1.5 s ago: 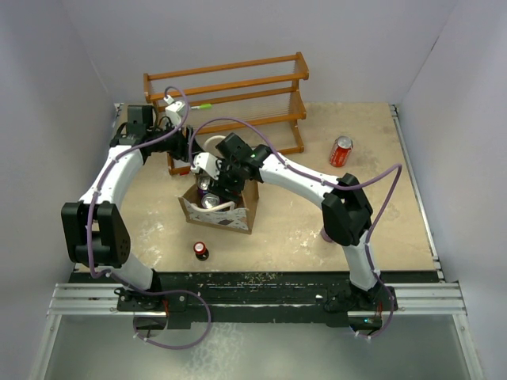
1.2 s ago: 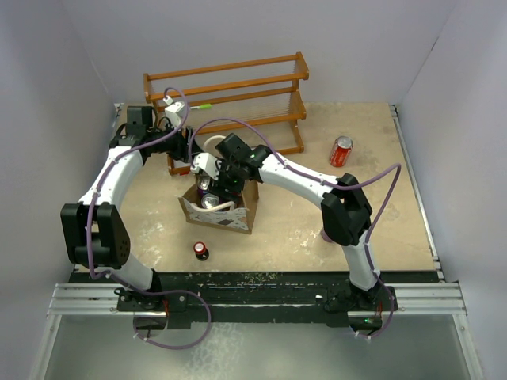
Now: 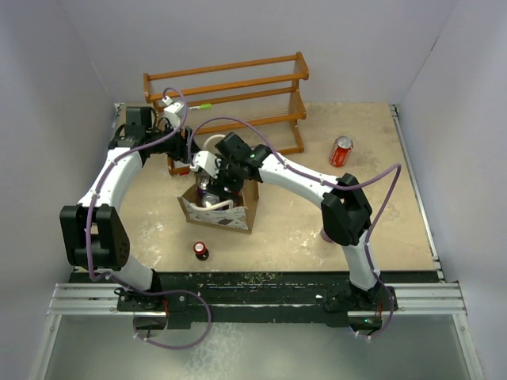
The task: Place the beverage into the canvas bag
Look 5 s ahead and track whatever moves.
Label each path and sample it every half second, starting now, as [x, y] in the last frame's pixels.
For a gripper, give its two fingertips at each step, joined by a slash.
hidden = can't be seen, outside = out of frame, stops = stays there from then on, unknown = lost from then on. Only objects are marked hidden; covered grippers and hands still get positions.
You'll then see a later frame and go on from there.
robot's right gripper: [224, 198]/[228, 178] [220, 189]/[225, 167] [223, 182]/[228, 160] [262, 177]/[271, 154] [308, 209]/[319, 185] [334, 223]/[346, 202] [335, 223]/[347, 201] [334, 226]/[345, 204] [333, 233]/[343, 213] [333, 232]/[342, 215] [332, 223]/[340, 207]

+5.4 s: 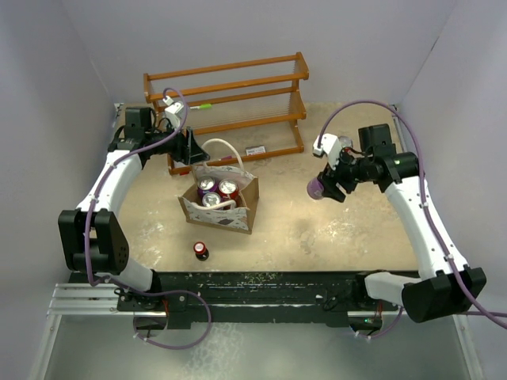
purple soda can: [323, 184] [287, 174] [253, 173] [233, 177] [240, 182] [244, 189] [237, 199] [234, 202] stops
robot's left gripper: [200, 150]/[209, 156] [191, 141]/[204, 155] [194, 174]/[198, 196] [203, 192]/[203, 205] [204, 211]/[204, 213] [199, 222]/[199, 223] stops
robot's right gripper: [322, 193]/[330, 174] [290, 179]/[297, 159] [250, 179]/[255, 158] [234, 183]/[239, 165] [242, 186]/[247, 168] [250, 193]/[255, 174] [240, 212]/[240, 193] [237, 210]/[240, 192] [234, 210]/[238, 192] [231, 205]/[237, 188] [233, 207]/[241, 191]

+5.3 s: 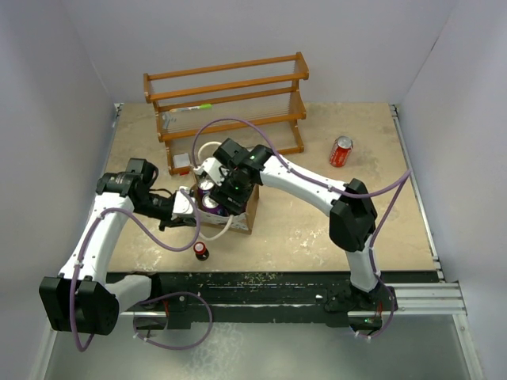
robot's left gripper: [197, 224]/[197, 224] [198, 222]/[198, 222] [198, 220]/[198, 221] [199, 218]/[199, 218] [199, 217]/[199, 218] [199, 217]/[199, 218] [199, 217]/[199, 217] [199, 215]/[199, 219] [201, 206]/[200, 223] [203, 198]/[203, 219] [217, 198]/[217, 217]
robot's right gripper: [232, 213]/[240, 197] [233, 215]/[241, 199] [232, 216]/[240, 200] [233, 217]/[240, 200] [232, 217]/[240, 200] [231, 217]/[239, 197] [227, 208]/[235, 187] [239, 175]/[251, 153] [308, 140]/[330, 127] [321, 148]/[344, 138] [330, 145]/[355, 135]

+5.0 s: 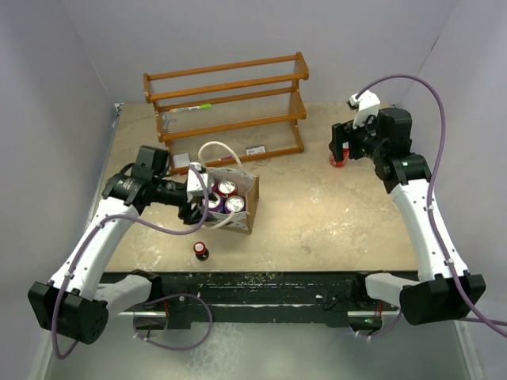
red soda can: [341, 151] [341, 151] [341, 151] [341, 151] [341, 151] [341, 151] [341, 153] [312, 147] [267, 163] [238, 180] [230, 184]
robot's left gripper: [218, 200]/[218, 218] [219, 224]/[216, 239] [216, 231]/[213, 244] [214, 231]/[212, 244] [212, 232]/[211, 243] [212, 232]/[211, 243] [212, 232]/[211, 244] [208, 235]/[206, 245] stops
robot's right gripper: [330, 145]/[355, 135] [334, 146]/[358, 138] [342, 145]/[367, 139] [336, 143]/[360, 136] [332, 151]/[354, 145] [331, 150]/[350, 145] [333, 151]/[349, 146] [320, 137]/[337, 128] [261, 167]/[269, 147] [231, 187]/[235, 168] [228, 187]/[232, 167]

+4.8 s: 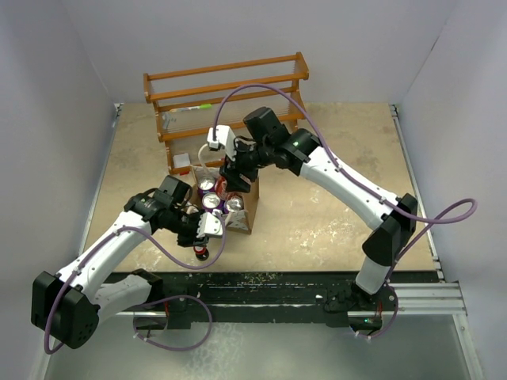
red soda can: [227, 184] [237, 185] [245, 186] [248, 183] [248, 183] [248, 185] [247, 188] [245, 190] [244, 192] stops
robot's right gripper: [227, 188]/[230, 167] [233, 187]/[238, 168] [243, 187]/[249, 168] [246, 184]/[253, 165] [245, 185]/[252, 167] [244, 187]/[251, 169] [242, 193]/[248, 176] [241, 197]/[247, 180] stops

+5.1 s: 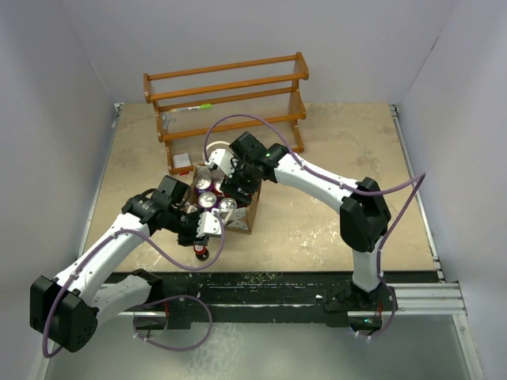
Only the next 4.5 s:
robot's left gripper: [209, 233]/[208, 244] [209, 233]/[208, 244] [209, 233]/[207, 244] [210, 230]/[208, 243] [207, 206]/[205, 230] [205, 196]/[205, 228] [160, 149]/[185, 171] [135, 138]/[168, 150] [134, 135]/[167, 146] [129, 139]/[163, 148]
robot's right gripper: [240, 200]/[247, 181] [241, 199]/[248, 178] [242, 195]/[249, 174] [244, 186]/[253, 165] [271, 169]/[284, 149] [300, 152]/[319, 135] [336, 135]/[364, 123] [339, 133]/[369, 123] [350, 129]/[384, 123] [359, 127]/[394, 121]

